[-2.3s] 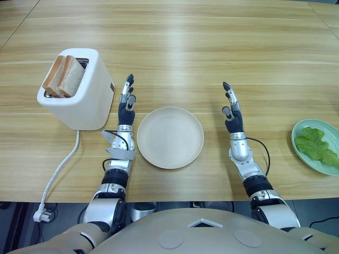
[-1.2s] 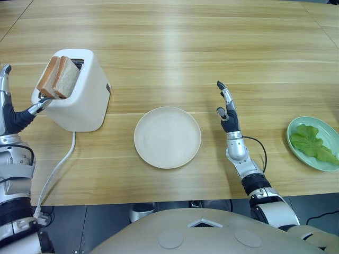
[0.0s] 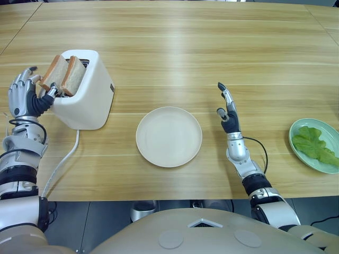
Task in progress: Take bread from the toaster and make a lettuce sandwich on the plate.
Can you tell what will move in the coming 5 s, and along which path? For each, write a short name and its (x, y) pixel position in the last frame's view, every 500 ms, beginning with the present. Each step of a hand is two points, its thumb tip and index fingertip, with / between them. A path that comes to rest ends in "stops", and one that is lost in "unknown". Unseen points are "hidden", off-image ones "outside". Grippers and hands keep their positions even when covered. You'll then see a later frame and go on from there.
white bread slice: (57, 77) (51, 69) (88, 43) (131, 94) (175, 146) (167, 137) (169, 126) (168, 122) (167, 128) (166, 133) (166, 137)
green lettuce leaf: (314, 146) (315, 146) (314, 146) (314, 144) (314, 143) (314, 143) (318, 147) (320, 147) (320, 141) (320, 135) (295, 126)
beige plate: (169, 137) (169, 137) (169, 137) (172, 134) (174, 132) (172, 124) (171, 123) (171, 123) (168, 126) (165, 130) (163, 133)
light green plate: (318, 146) (318, 146) (318, 146) (318, 145) (318, 143) (319, 142) (326, 147) (328, 148) (330, 147) (332, 147) (334, 147)
left robot hand: (55, 85)/(40, 77) (41, 66)/(27, 61) (61, 38)/(47, 27) (113, 83)/(103, 76) (165, 128)/(159, 124) (159, 119)/(153, 115) (159, 107)/(153, 103) (162, 104)/(157, 101) (154, 110)/(149, 97) (147, 115)/(140, 93) (140, 118)/(131, 90)
right robot hand: (219, 110)/(219, 83) (219, 110)/(219, 83) (227, 102)/(229, 75) (265, 120)/(279, 98) (303, 137)/(329, 120) (290, 149)/(312, 135) (293, 153)/(318, 140) (304, 151)/(332, 138) (308, 147)/(329, 135) (312, 143)/(326, 133) (292, 134)/(300, 125)

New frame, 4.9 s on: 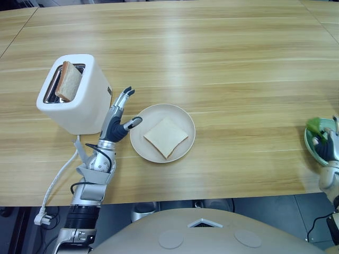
white bread slice: (69, 83) (69, 78) (67, 79) (68, 79) (68, 78) (67, 79) (69, 77) (77, 68) (111, 63) (170, 131) (171, 132)
green lettuce leaf: (319, 131) (198, 105) (168, 122) (171, 130) (171, 130) (171, 129) (172, 129) (173, 128) stops
left robot hand: (141, 119)/(133, 91) (132, 115)/(121, 86) (120, 108)/(101, 71) (88, 97)/(56, 61) (89, 95)/(58, 68) (76, 91)/(50, 76) (67, 86)/(52, 79) (70, 71)/(59, 64) (89, 49)/(81, 40) (164, 113)/(160, 105) (167, 113)/(164, 106)
right robot hand: (315, 140)/(324, 131) (202, 113)/(204, 102) (171, 131)/(169, 120) (170, 144)/(168, 125) (167, 152)/(163, 114) (176, 148)/(174, 107) (179, 149)/(179, 110) (181, 147)/(182, 108) (191, 137)/(198, 98) (193, 148)/(197, 105) (186, 168)/(182, 126)

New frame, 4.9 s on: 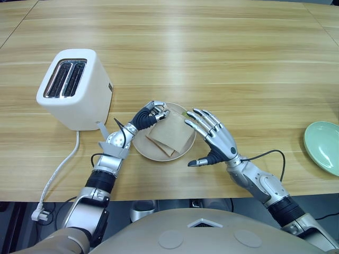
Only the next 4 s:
white bread slice: (167, 136) (166, 137) (162, 137) (161, 132) (164, 123) (166, 113) (168, 104) (170, 95) (171, 89)
white bread slice: (172, 131) (168, 135) (163, 135) (162, 129) (164, 119) (167, 109) (169, 100) (171, 91) (172, 86)
green lettuce leaf: (175, 126) (176, 129) (170, 128) (169, 123) (172, 115) (174, 106) (176, 98) (178, 90) (179, 85)
beige plate: (164, 132) (164, 133) (159, 134) (159, 128) (162, 119) (165, 109) (167, 101) (169, 93) (171, 88)
light green plate: (334, 150) (334, 150) (329, 147) (328, 147) (330, 149) (332, 150) (334, 152) (337, 155) (338, 157)
left robot hand: (168, 112)/(165, 104) (163, 117)/(160, 111) (154, 101)/(146, 81) (154, 104)/(146, 81) (160, 120)/(155, 103) (166, 135)/(165, 124) (168, 136)/(169, 122) (166, 127)/(168, 104) (165, 122)/(168, 93)
right robot hand: (188, 165)/(185, 121) (179, 183)/(168, 146) (172, 178)/(162, 145) (171, 169)/(163, 141) (173, 157)/(168, 136) (175, 145)/(172, 132) (187, 134)/(188, 121) (206, 124)/(210, 106) (217, 118)/(224, 97)

